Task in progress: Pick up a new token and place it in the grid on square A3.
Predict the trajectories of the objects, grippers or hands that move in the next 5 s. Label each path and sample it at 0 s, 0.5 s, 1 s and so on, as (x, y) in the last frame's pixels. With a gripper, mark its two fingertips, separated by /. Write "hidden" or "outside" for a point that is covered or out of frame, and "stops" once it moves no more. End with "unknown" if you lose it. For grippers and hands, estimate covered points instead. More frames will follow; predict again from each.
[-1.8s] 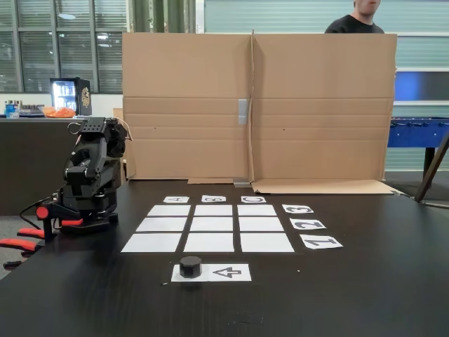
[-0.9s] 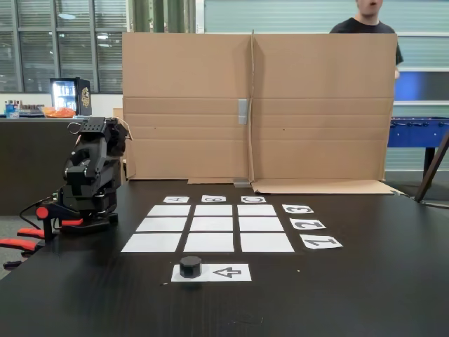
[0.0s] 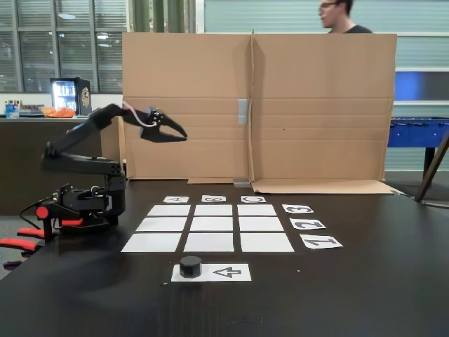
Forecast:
black cylindrical token: (190, 267) (190, 267) (190, 267) (190, 267) (190, 267) (190, 267) (190, 267) (190, 267) (190, 267) (192, 263) (201, 246)
robot gripper: (187, 139)/(187, 136) (209, 153)/(210, 150) (194, 196)/(196, 193) (185, 230)/(190, 227) (181, 251)/(196, 244) (185, 263)/(197, 256) (187, 271)/(199, 264) (187, 272)/(199, 265) (187, 272)/(198, 265) (189, 268)/(198, 262) (197, 251)/(207, 244)

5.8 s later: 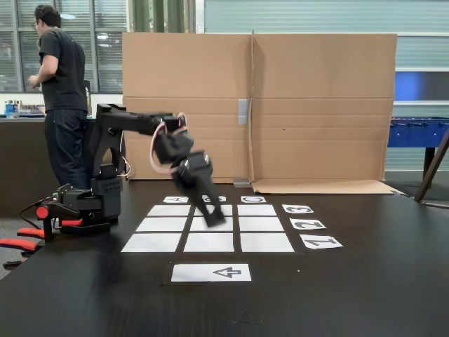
black cylindrical token: (215, 218) (241, 146) (226, 138) (202, 158) (170, 171) (171, 185) (177, 199) (177, 204) (176, 205) (175, 200) (169, 189)
robot gripper: (210, 223)/(222, 216) (236, 151)/(247, 139) (220, 143)/(232, 131) (196, 160)/(208, 151) (165, 173)/(175, 166) (166, 186)/(177, 180) (172, 201)/(184, 195) (170, 204)/(183, 199) (170, 205)/(182, 200) (169, 202)/(181, 195) (165, 193)/(175, 183)

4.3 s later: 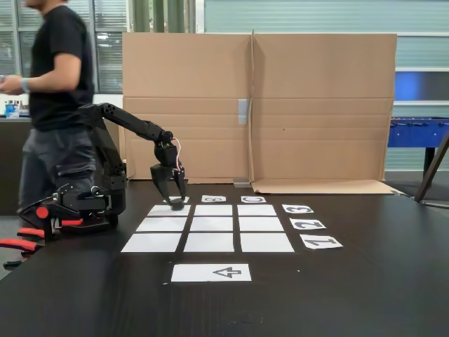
black cylindrical token: (177, 204) (171, 193) (165, 194) (162, 201) (165, 205) stops
robot gripper: (171, 205)/(183, 200) (167, 196)/(177, 188) (161, 198)/(168, 189) (158, 205)/(165, 197) (161, 208)/(168, 200) (162, 209)/(169, 201) (159, 210)/(168, 201) (159, 209)/(171, 197) (161, 207)/(172, 192) (169, 196)/(181, 181) (178, 163)/(183, 145)

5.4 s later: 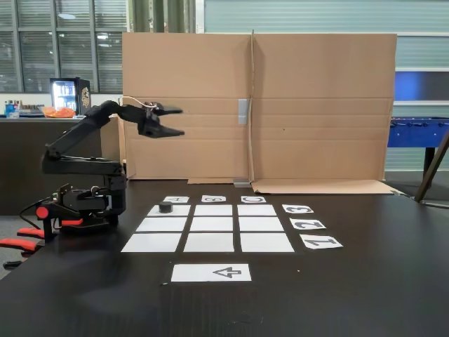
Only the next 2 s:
robot gripper: (184, 133)/(182, 111) (176, 106)/(171, 79) (154, 97)/(148, 65) (120, 120)/(120, 83) (106, 173)/(107, 154)

